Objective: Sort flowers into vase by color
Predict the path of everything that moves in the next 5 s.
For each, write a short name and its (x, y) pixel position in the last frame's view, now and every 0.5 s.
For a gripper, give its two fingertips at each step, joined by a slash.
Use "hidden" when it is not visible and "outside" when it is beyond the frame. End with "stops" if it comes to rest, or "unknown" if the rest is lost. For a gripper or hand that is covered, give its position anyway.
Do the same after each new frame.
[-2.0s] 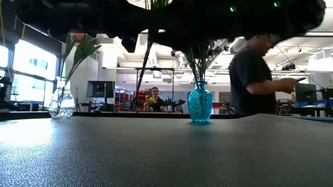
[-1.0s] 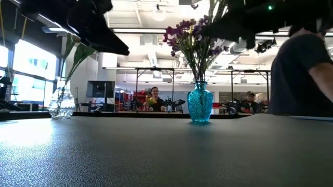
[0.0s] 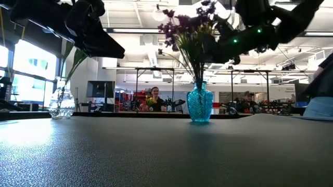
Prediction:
purple flower bunch with grassy leaves: (194, 46) (190, 55) (188, 57) (185, 58) (186, 59) (186, 59) (187, 59) (187, 59) (185, 59) (183, 58) (195, 54)
purple flower bunch: (196, 58) (194, 59) (196, 59) (197, 58) (198, 58) (198, 59) (199, 59) (199, 59) (196, 58) (192, 57) (203, 53)
blue glass vase: (200, 103) (200, 103) (200, 103) (200, 103) (200, 103) (200, 103) (200, 103) (200, 103) (199, 102) (198, 102) (213, 95)
left gripper: (124, 50)/(124, 56) (123, 46)/(123, 53) (122, 43)/(123, 51) (122, 43)/(123, 52) (122, 44)/(123, 52) (120, 44)/(121, 52) (118, 44)/(119, 52) stops
right gripper: (196, 56)/(198, 59) (194, 65)/(196, 68) (192, 67)/(197, 70) (187, 55)/(197, 58) (190, 52)/(199, 53) (198, 56)/(206, 58) (207, 61)/(216, 63) (216, 65)/(225, 68) (205, 73)/(214, 75) (194, 81)/(203, 82) (205, 77)/(213, 78)

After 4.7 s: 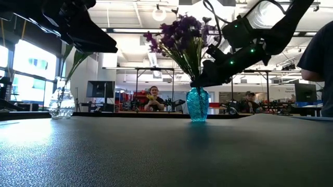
purple flower bunch with grassy leaves: (182, 58) (204, 51) (234, 72) (232, 72) (228, 68) (230, 66) (238, 65) (242, 64) (240, 63) (237, 63) (239, 61)
purple flower bunch: (191, 57) (211, 50) (240, 71) (239, 69) (235, 65) (237, 62) (246, 62) (250, 61) (249, 61) (245, 62) (246, 61)
blue glass vase: (198, 102) (223, 90) (248, 101) (250, 103) (249, 103) (250, 103) (253, 104) stops
left gripper: (116, 42)/(117, 50) (116, 42)/(117, 50) (117, 43)/(118, 51) (112, 57)/(112, 63) (111, 60)/(111, 66) (112, 59)/(112, 65) stops
right gripper: (190, 85)/(199, 85) (215, 72)/(223, 74) (243, 84)/(249, 84) (244, 87)/(250, 86) (242, 87)/(248, 86) (244, 87)/(250, 87) (247, 87)/(254, 88) (249, 84)/(256, 85) (246, 79)/(257, 80) (244, 84)/(258, 83) (244, 83)/(258, 82)

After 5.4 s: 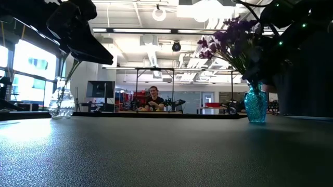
blue glass vase: (256, 104) (256, 104) (256, 104) (255, 104) (255, 104) (255, 104) (255, 104) (255, 104) (255, 104) (255, 101) (253, 98)
right gripper: (242, 78)/(257, 81) (247, 85)/(262, 86) (249, 85)/(262, 86) (251, 86)/(262, 87) (250, 86)/(262, 87) (247, 85)/(261, 86) (246, 85)/(259, 86) (247, 85)/(258, 85) (246, 86)/(257, 86) (246, 85)/(255, 84) (245, 81)/(254, 81)

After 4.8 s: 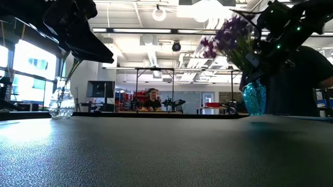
purple flower bunch with grassy leaves: (239, 56) (236, 59) (234, 63) (232, 65) stops
purple flower bunch: (247, 56) (244, 59) (242, 62) (241, 65) (242, 65) stops
blue glass vase: (254, 97) (252, 99) (249, 101) (247, 103) stops
left gripper: (113, 54)/(113, 61) (113, 54)/(113, 61) (113, 54)/(113, 61) (113, 54)/(113, 61) (113, 54)/(113, 62) (112, 54)/(112, 62) (113, 54)/(113, 62) (115, 49)/(116, 57) (119, 32)/(120, 41) (116, 23)/(117, 31) (96, 31)/(96, 39)
right gripper: (246, 81)/(255, 80) (244, 83)/(254, 83) (242, 85)/(252, 85) (241, 84)/(252, 85) (245, 70)/(255, 71) (248, 55)/(258, 58) (258, 38)/(272, 45) (265, 35)/(283, 48) (262, 40)/(278, 61) (259, 47)/(276, 65) (259, 48)/(276, 65)

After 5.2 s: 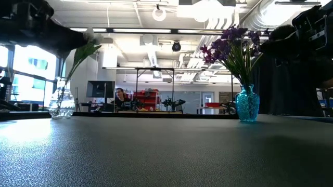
left gripper: (87, 34)/(87, 42) (78, 35)/(85, 44) (77, 40)/(86, 48) stops
right gripper: (259, 48)/(276, 65) (259, 48)/(276, 65) (259, 48)/(276, 65) (268, 38)/(276, 62) (276, 26)/(275, 56) (266, 36)/(275, 62) (263, 45)/(276, 68) stops

